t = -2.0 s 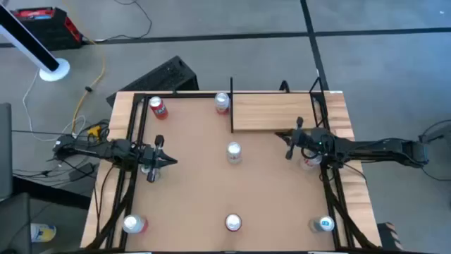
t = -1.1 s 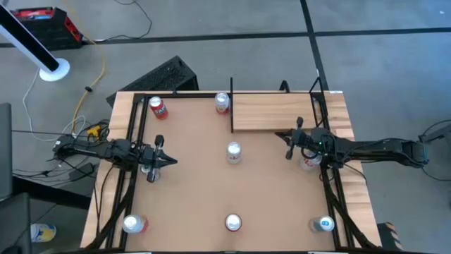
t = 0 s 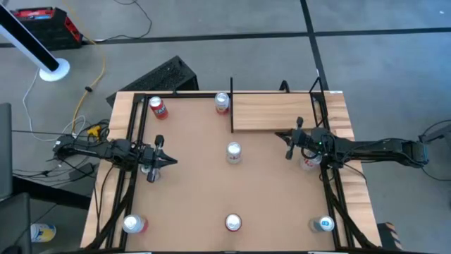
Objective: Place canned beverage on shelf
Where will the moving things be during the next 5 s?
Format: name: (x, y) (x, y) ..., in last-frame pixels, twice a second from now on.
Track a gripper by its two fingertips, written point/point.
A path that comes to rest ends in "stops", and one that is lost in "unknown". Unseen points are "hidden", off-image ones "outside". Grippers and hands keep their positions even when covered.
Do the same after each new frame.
robot's left gripper: (177, 163)/(177, 163) (177, 163)/(177, 163) (177, 163)/(177, 163) (177, 162)/(177, 162) (167, 152)/(167, 152) (166, 134)/(166, 134) (186, 131)/(186, 131) (219, 126)/(221, 133) (237, 129)/(238, 147) (241, 128)/(244, 146) (242, 136)/(243, 154)
robot's right gripper: (275, 133)/(275, 132) (275, 133)/(275, 132) (275, 133)/(275, 132) (275, 132)/(275, 132) (274, 133)/(275, 133) (275, 129)/(275, 128) (276, 126)/(276, 126) (275, 128)/(275, 128) (283, 116)/(283, 116) stops

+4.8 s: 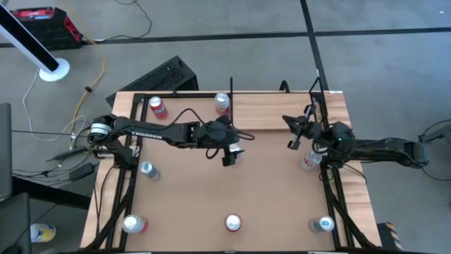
silver Diet Coke can: (234, 152) (234, 152) (234, 152) (236, 152) (238, 151) (242, 145) (248, 125) (254, 106) (256, 106) (254, 108) (253, 110)
robot's left gripper: (242, 131)/(245, 149) (242, 138)/(242, 155) (238, 140)/(238, 156) (241, 146)/(242, 161) (242, 145)/(242, 157) (256, 139)/(257, 152) (253, 97)/(257, 110) (261, 91)/(264, 102) (261, 100)/(264, 110) (259, 97)/(263, 111) (261, 94)/(265, 108)

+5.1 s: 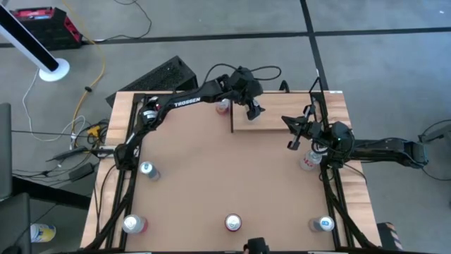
silver Diet Coke can: (253, 110) (249, 111) (246, 105) hidden hidden hidden (247, 96) hidden hidden (245, 93) (245, 93)
robot's left gripper: (262, 95)/(266, 110) (266, 107)/(267, 119) (260, 107)/(260, 107) (261, 111)/(261, 111) (257, 109)/(257, 109) (253, 101)/(253, 101) (251, 99)/(251, 99) (250, 105)/(250, 105) (247, 98)/(247, 98) (246, 94)/(246, 94) (249, 94)/(249, 94)

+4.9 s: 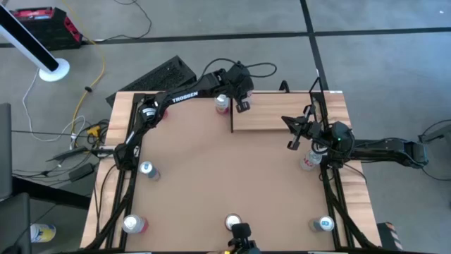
robot's left gripper: (248, 93)/(248, 93) (241, 113)/(241, 113) (217, 133)/(217, 134) (208, 132)/(208, 132) stops
robot's right gripper: (282, 117)/(283, 116) (278, 122)/(279, 122) (286, 132)/(286, 131) (309, 149)/(311, 147) (307, 159)/(315, 150) (307, 156)/(313, 144) (315, 160)/(320, 148) (318, 161)/(323, 149) (318, 161)/(323, 149) stops

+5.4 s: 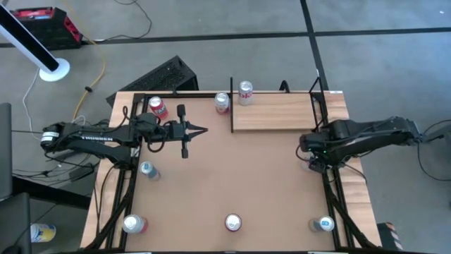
silver Diet Coke can: (311, 160) (311, 160) (306, 153) (290, 150) (283, 151) stops
robot's right gripper: (313, 164)/(318, 151) (313, 164)/(318, 151) (310, 160)/(312, 147) (290, 154)/(289, 141) (282, 153)/(282, 141) (284, 154)/(284, 140) (284, 149)/(287, 134) (279, 147)/(289, 136) (282, 147)/(293, 137) (281, 148)/(292, 138) (281, 150)/(292, 141)

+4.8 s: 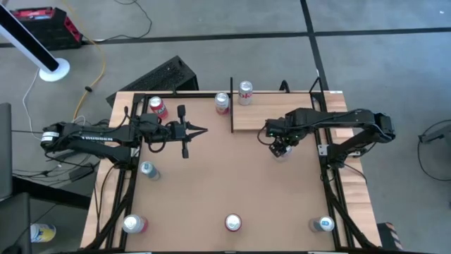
robot's right gripper: (283, 149)/(295, 139) (284, 144)/(296, 135) (283, 143)/(295, 135) (281, 147)/(293, 139) (280, 149)/(291, 142) (277, 147)/(288, 138) (279, 149)/(289, 138) (277, 149)/(285, 137) (276, 148)/(283, 136) (274, 146)/(282, 132) (275, 148)/(278, 135)

